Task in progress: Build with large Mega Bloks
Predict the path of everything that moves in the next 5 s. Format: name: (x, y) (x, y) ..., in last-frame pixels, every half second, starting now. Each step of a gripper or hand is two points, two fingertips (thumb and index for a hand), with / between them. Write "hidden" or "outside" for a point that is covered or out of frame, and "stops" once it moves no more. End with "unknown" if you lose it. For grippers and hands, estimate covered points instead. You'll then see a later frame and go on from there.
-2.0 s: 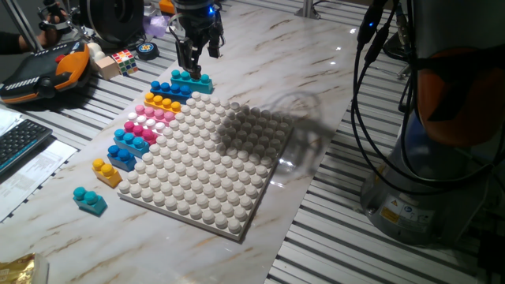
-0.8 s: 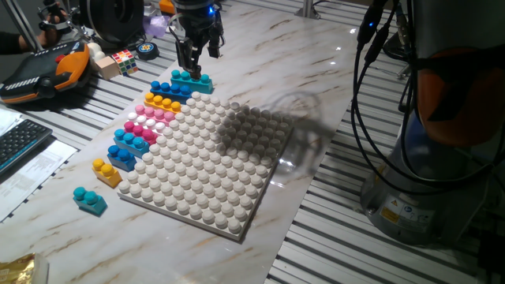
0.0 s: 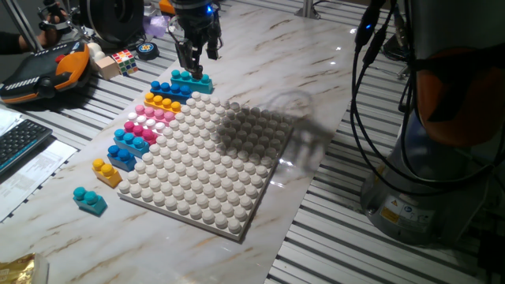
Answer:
human hand: (55, 30)/(49, 20) (55, 29)/(49, 19) (54, 28)/(48, 19) (54, 26)/(47, 17) (54, 26)/(47, 17) (54, 26)/(47, 17) (44, 21)/(37, 13) (38, 10)/(31, 4) (35, 9)/(28, 3) stops
gripper: (195, 76)/(214, 56) (203, 75)/(210, 64) (207, 70)/(207, 69) (207, 68)/(207, 68) (207, 69)/(207, 69) (207, 69)/(207, 69) (207, 69)/(207, 69) (207, 69)/(207, 69) (205, 65)/(205, 65) (200, 56)/(200, 56) (196, 52)/(196, 52)

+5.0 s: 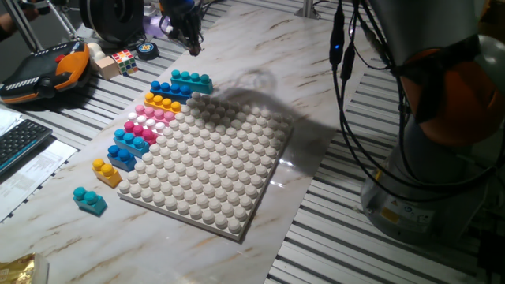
teal four-stud block: (192, 82) (192, 82) (192, 82) (192, 82) (192, 82) (192, 82) (192, 82) (192, 82) (192, 82) (192, 82) (197, 73)
gripper: (196, 52)/(196, 52) (195, 52)/(195, 52) (188, 50)/(188, 50) (184, 62)/(188, 55) (185, 66)/(189, 58) (185, 65)/(190, 58) (184, 69)/(190, 59) (184, 76)/(189, 66) (187, 82)/(192, 72) (189, 81)/(191, 75) (194, 71)/(197, 65)

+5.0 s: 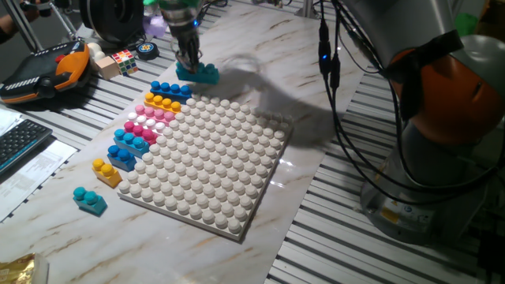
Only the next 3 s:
teal four-stud block: (197, 73) (199, 72) (200, 83) (200, 90) (203, 100) stops
human hand: (32, 9)/(24, 2) (34, 9)/(27, 3) (37, 12)/(30, 5) (38, 16)/(31, 7) (39, 20)/(32, 11) (41, 22)/(34, 13) (39, 20)/(31, 11)
gripper: (194, 72)/(197, 66) (194, 67)/(198, 62) (195, 80)/(200, 74) (195, 88)/(199, 82) (197, 97)/(201, 90) (198, 102)/(202, 95) (194, 101)/(204, 89)

